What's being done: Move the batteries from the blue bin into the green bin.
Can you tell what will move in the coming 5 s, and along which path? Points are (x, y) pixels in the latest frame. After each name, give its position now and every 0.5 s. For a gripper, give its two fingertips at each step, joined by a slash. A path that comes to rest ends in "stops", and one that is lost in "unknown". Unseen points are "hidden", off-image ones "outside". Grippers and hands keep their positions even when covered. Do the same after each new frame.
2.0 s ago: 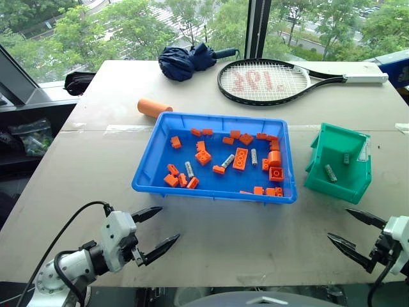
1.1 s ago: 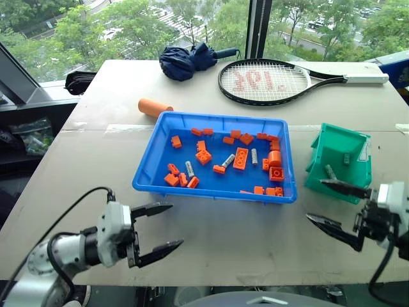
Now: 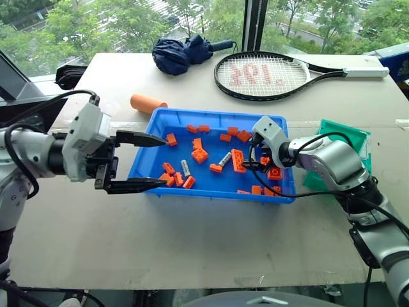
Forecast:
grey battery: (252, 154) (248, 153) (248, 154) (247, 155) (267, 135) (335, 141) (336, 164) hidden hidden hidden hidden
grey battery: (225, 159) (223, 159) (221, 159) (221, 159) (224, 159) (222, 159) (222, 159) (220, 159) (218, 160) (217, 159) (215, 162)
large orange brick: (238, 161) (235, 152) (235, 152) (235, 153) (240, 153) (239, 153) (239, 153) stops
small orange brick: (216, 168) (217, 168) (216, 169) (216, 169) (217, 169) (217, 169) (217, 169) (215, 169) (213, 169) (212, 169) (210, 175)
left gripper: (167, 142)/(168, 182) (167, 139)/(167, 179) (168, 138)/(169, 177) (169, 137)/(171, 175) (181, 117)/(185, 157) (205, 103)/(206, 147) (203, 106)/(206, 148) (177, 117)/(184, 155) (151, 129)/(163, 162) (149, 130)/(162, 163) (143, 136)/(154, 170)
right gripper: (251, 141)/(242, 164) (248, 150)/(247, 155) (248, 151)/(246, 157) (248, 153)/(246, 158) (268, 133)/(265, 139) (345, 131)/(337, 139) (337, 141)/(325, 150) (282, 141)/(269, 154) (226, 141)/(214, 157) (226, 147)/(217, 166) (221, 154)/(215, 175)

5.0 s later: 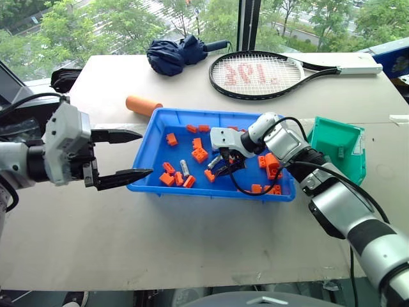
grey battery: (215, 162) (213, 157) (289, 124) (330, 151) hidden hidden hidden hidden hidden hidden hidden
grey battery: (185, 168) (185, 168) (189, 166) (189, 167) (191, 166) (191, 165) (190, 166) (193, 166) (221, 146) (230, 164) (230, 177)
large orange brick: (236, 153) (236, 154) (240, 153) (240, 153) (242, 153) (242, 153) (240, 153) (240, 153) (242, 153) (243, 151) (242, 148)
left gripper: (143, 136)/(154, 170) (147, 130)/(158, 164) (193, 113)/(199, 150) (202, 116)/(206, 151) (176, 129)/(178, 160) (181, 140)/(176, 167) (197, 152)/(185, 175) (195, 162)/(194, 169) (222, 142)/(220, 150) (240, 148)/(232, 168) (255, 139)/(245, 167)
right gripper: (221, 154)/(215, 175) (215, 152)/(213, 160) (291, 123)/(287, 130) (348, 138)/(334, 148) (302, 136)/(287, 154) (278, 141)/(266, 163) (271, 146)/(261, 171) (270, 149)/(260, 173) (295, 146)/(280, 168) (293, 148)/(278, 169) (281, 146)/(266, 166)

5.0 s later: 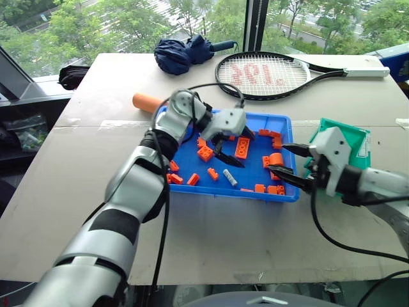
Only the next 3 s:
grey battery: (230, 177) (220, 181) (230, 175) (267, 152) (304, 129) (340, 150) (335, 159)
left gripper: (255, 139)/(245, 167) (194, 128)/(187, 160) (166, 158)/(161, 193) (185, 138)/(182, 176) (203, 119)/(202, 159) (225, 108)/(224, 146) (210, 145)/(221, 177)
right gripper: (281, 146)/(266, 166) (242, 152)/(232, 172) (237, 163)/(227, 181) (271, 145)/(263, 158) (305, 127)/(300, 134) (357, 132)/(340, 141) (340, 153)/(320, 175)

